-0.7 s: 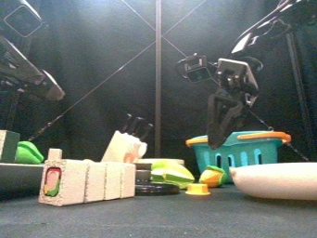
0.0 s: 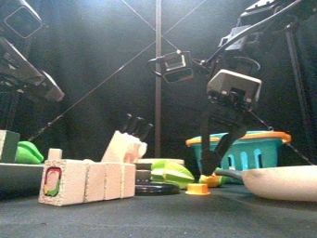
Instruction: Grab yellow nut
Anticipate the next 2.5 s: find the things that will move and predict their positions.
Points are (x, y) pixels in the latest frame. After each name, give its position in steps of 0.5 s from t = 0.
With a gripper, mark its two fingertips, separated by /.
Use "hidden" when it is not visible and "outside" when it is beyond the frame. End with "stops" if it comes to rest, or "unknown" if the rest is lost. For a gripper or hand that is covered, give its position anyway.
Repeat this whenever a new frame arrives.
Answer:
right gripper: (207, 175)/(203, 173) (202, 183)/(198, 179) (196, 189)/(194, 184) (200, 194)/(198, 187) stops

